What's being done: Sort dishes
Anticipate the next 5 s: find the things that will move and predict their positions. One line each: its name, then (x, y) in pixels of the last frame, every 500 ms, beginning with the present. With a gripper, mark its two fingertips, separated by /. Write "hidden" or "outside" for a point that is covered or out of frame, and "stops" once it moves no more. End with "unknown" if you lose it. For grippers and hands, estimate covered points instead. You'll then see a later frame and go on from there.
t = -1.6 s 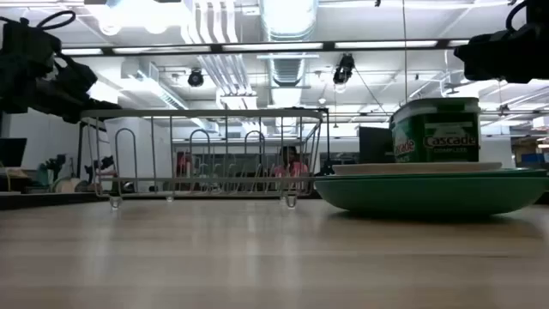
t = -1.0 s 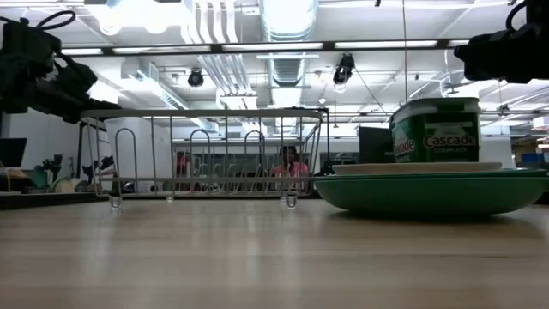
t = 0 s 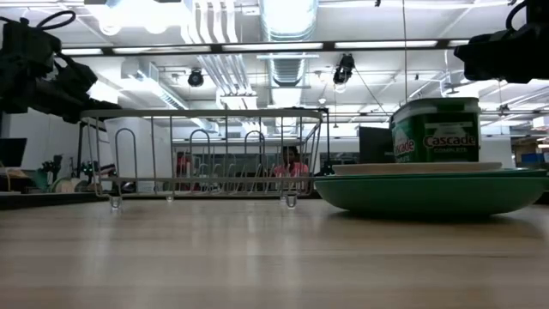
robot's left gripper: (104, 118)/(104, 118) (104, 118)/(104, 118) (104, 118)/(104, 118) (104, 117)/(104, 117) (127, 98)/(127, 98) (136, 20)/(136, 20) outside outside outside (197, 43)/(197, 43) (183, 61)/(183, 61)
robot's right gripper: (457, 52)/(456, 52) (457, 52)/(456, 52) (457, 52)/(456, 52) (457, 52)/(456, 52) (456, 50)/(455, 50) (438, 43)/(438, 43) (439, 36)/(439, 37) (436, 31)/(436, 32) (415, 43)/(415, 43) (408, 76)/(408, 76) (398, 87)/(398, 88)

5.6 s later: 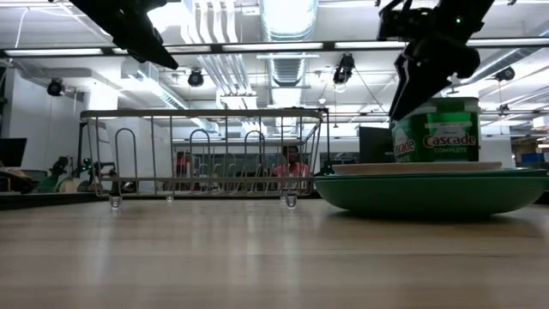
beige plate: (417, 169) (417, 169) (417, 169) (417, 169) (415, 169) (410, 167) (405, 166) (400, 133) (371, 83) (309, 56) (270, 77)
robot's left gripper: (176, 68)/(176, 68) (176, 68)/(176, 68) (176, 68)/(176, 68) (177, 67)/(177, 67) (177, 66)/(177, 66) (177, 66)/(177, 66) (180, 64)/(180, 64) (183, 59)/(183, 59) (186, 60)/(186, 60) (158, 54)/(158, 54) (141, 53)/(141, 53)
robot's right gripper: (394, 121)/(391, 119) (398, 140)/(395, 137) (406, 146)/(401, 142) (404, 152)/(401, 147) (393, 165)/(392, 161) (393, 174)/(392, 171) (389, 170)/(389, 170) (383, 135)/(383, 135) (366, 38)/(366, 38) (312, 21)/(312, 21) (261, 38)/(261, 38)

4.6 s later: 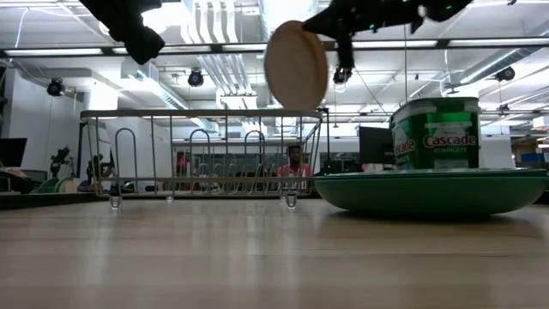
beige plate: (296, 67) (261, 81) (226, 95) (206, 101) (198, 106) (179, 122) (179, 128) (179, 133) (181, 136) (181, 135) (179, 141)
robot's left gripper: (155, 56)/(155, 56) (132, 48)/(132, 48) (117, 44)/(117, 44) (117, 45)/(117, 45) (113, 44)/(113, 44) (110, 42)/(110, 42) (101, 39)/(101, 39) stops
robot's right gripper: (298, 28)/(298, 28) (249, 40)/(249, 40) (226, 55)/(226, 55) (209, 62)/(209, 62) (202, 53)/(202, 53) (183, 75)/(183, 75) (181, 82)/(181, 82) (181, 85)/(181, 85) stops

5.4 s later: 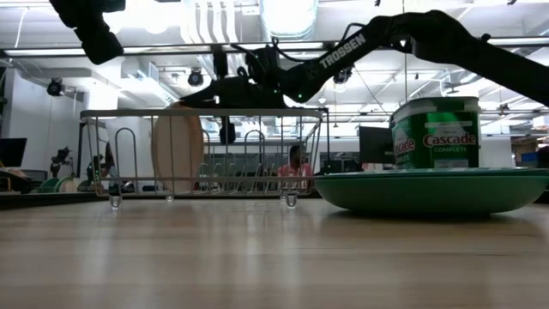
beige plate: (178, 148) (178, 149) (178, 149) (179, 152) (173, 156) stops
robot's left gripper: (101, 39)/(101, 39) (101, 39)/(101, 39) (101, 39)/(101, 39) (101, 39)/(101, 39) (101, 39)/(101, 39) (101, 39)/(101, 39) (124, 51)/(124, 51) (182, 16)/(182, 16) (230, 53)/(230, 53) (267, 73)/(267, 73) (298, 104)/(298, 104)
robot's right gripper: (179, 98)/(179, 98) (180, 101)/(180, 101) (180, 101)/(180, 100) (181, 105)/(180, 96) (181, 110)/(179, 96) (185, 119)/(182, 100) (218, 83)/(218, 73) (300, 45)/(302, 50) (363, 61)/(365, 66) (414, 92)/(418, 99) (441, 121)/(447, 127)

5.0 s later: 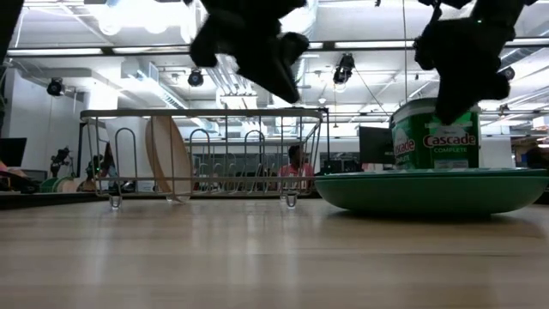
beige plate: (169, 157) (169, 157) (169, 157) (168, 157) (167, 157) (167, 157) (162, 156) (159, 156) stops
robot's left gripper: (298, 104)/(298, 104) (315, 150)/(315, 150) (320, 160)/(320, 160) (327, 163)/(327, 163) (331, 175)/(331, 175) (335, 175)/(335, 175) (337, 182)/(337, 182) (336, 178)/(336, 178) (345, 156)/(345, 156) (299, 136)/(299, 136) (145, 143)/(145, 143)
robot's right gripper: (441, 121)/(447, 127) (462, 150)/(472, 151) (462, 173)/(472, 170) (458, 188)/(466, 188) (453, 180)/(456, 180) (449, 164)/(449, 165) (470, 159)/(477, 163) (467, 166)/(482, 174) (467, 166)/(481, 174) (468, 166)/(479, 173) (461, 165)/(471, 171)

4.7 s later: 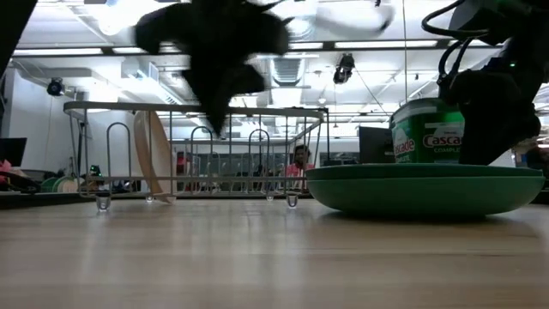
wire dish rack: (195, 154) (195, 154) (184, 156) stops
light green plate: (426, 196) (426, 196) (426, 196) (426, 196) (426, 196) (422, 196) (417, 196) (413, 197) stops
dark teal plate: (425, 184) (425, 184) (425, 184) (425, 184) (425, 184) (420, 184) (415, 184) (412, 185) stops
teal patterned plate: (423, 179) (423, 179) (423, 179) (423, 179) (423, 179) (419, 179) (414, 179) (410, 178) (407, 176) (404, 174) (405, 170)
robot's left gripper: (225, 139)/(225, 139) (143, 136)/(143, 136) (103, 146)/(103, 146) (143, 108)/(143, 108) (288, 89)/(288, 89) (328, 151)/(328, 151) (326, 172)/(326, 172) (333, 186)/(333, 186) (341, 189)/(341, 189) (342, 189)/(342, 189) (352, 186)/(352, 186)
robot's right gripper: (463, 165)/(473, 171) (459, 165)/(469, 170) (450, 159)/(460, 167) (455, 159)/(466, 169) (466, 166)/(478, 173) (467, 168)/(477, 176) (454, 168)/(465, 178) (450, 163)/(460, 173) (440, 177)/(450, 185) (438, 176)/(439, 176) (434, 156)/(434, 156)

